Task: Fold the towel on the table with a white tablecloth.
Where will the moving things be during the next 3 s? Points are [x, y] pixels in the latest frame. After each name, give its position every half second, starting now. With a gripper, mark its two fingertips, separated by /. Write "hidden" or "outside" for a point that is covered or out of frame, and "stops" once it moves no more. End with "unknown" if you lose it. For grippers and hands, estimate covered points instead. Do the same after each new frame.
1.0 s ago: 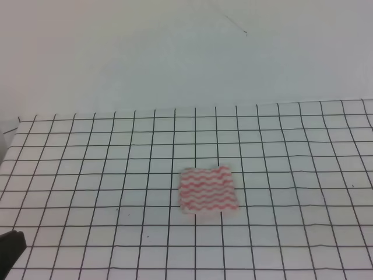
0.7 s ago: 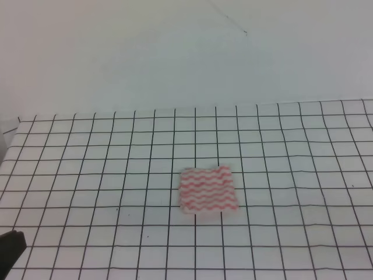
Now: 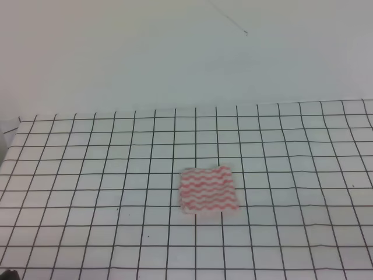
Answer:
left black gripper: [8, 271]/[16, 271] [12, 279]/[15, 279] stops

